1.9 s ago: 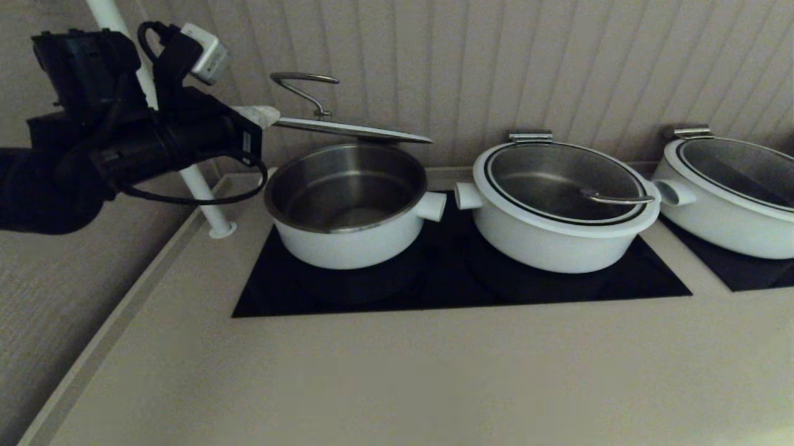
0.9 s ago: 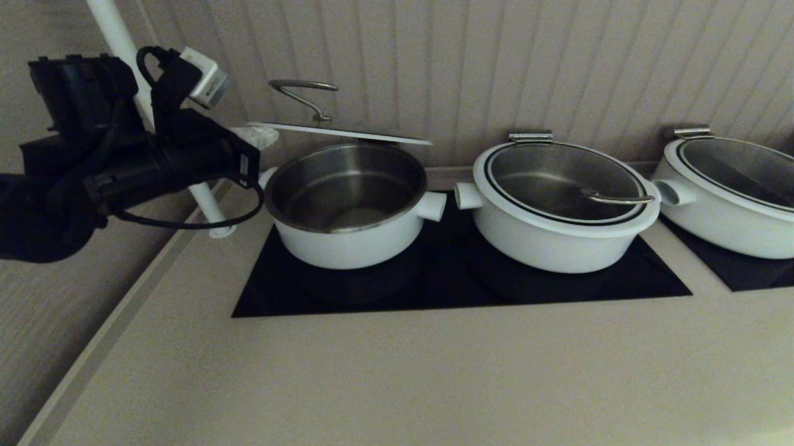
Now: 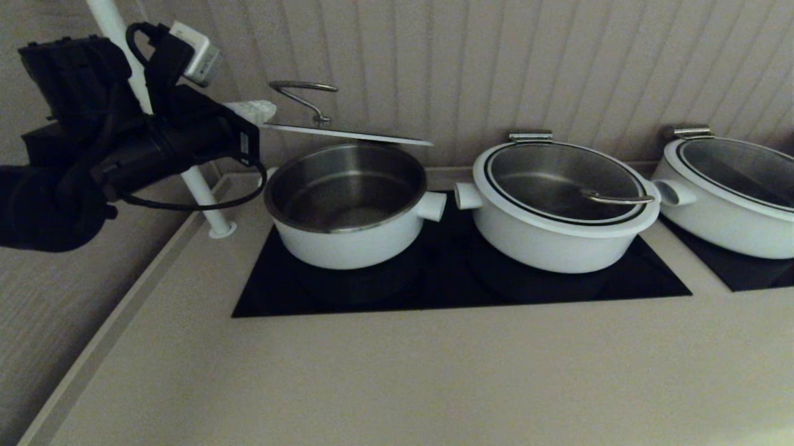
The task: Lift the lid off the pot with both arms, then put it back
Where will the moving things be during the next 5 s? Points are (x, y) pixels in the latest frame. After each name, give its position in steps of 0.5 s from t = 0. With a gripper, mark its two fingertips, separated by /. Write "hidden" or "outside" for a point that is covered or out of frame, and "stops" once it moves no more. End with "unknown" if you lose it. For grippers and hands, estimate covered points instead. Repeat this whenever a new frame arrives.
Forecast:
glass pot lid with white rim: (342, 130) (342, 130) (342, 133) (341, 143) (341, 150) (341, 156) (342, 162) (342, 168) (343, 171) (345, 175) (346, 180)
robot's left gripper: (272, 104)/(274, 105) (283, 100)/(285, 100) (287, 110)/(288, 111) (290, 130)/(292, 130) (290, 146)/(292, 147) (290, 160)/(291, 161) (290, 169)/(292, 170) (293, 178)/(294, 179) (295, 180)/(297, 180) (298, 188)/(299, 189) (299, 195)/(301, 195)

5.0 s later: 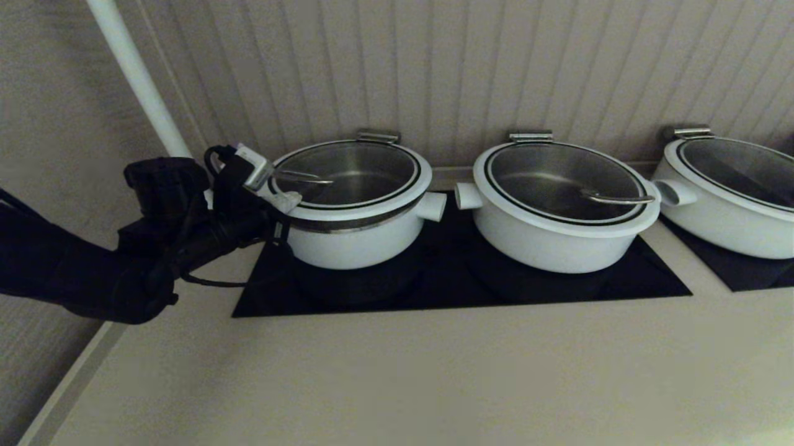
robot's left gripper: (299, 195)/(301, 195) (301, 203)/(302, 203) (302, 209)/(304, 210) (302, 214)/(303, 215) (291, 211)/(292, 212) (267, 200)/(269, 201) (219, 192)/(221, 193) (191, 196)/(193, 197) (157, 203)/(160, 204) (116, 328)/(119, 328) (76, 435)/(79, 435)

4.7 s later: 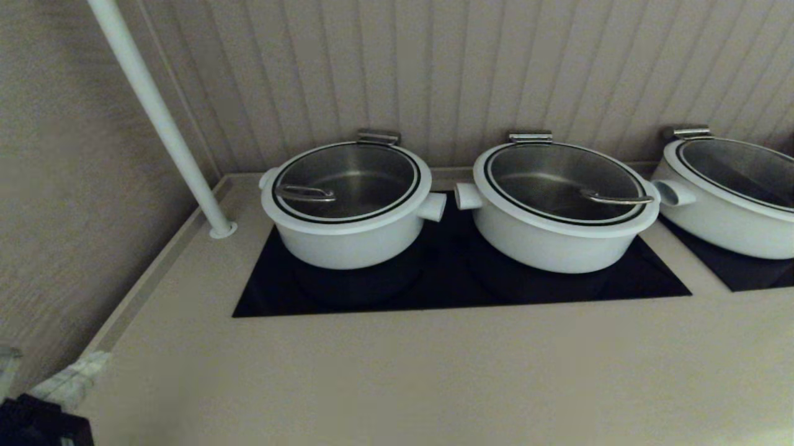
robot's left gripper: (103, 355)/(106, 356) outside outside stops

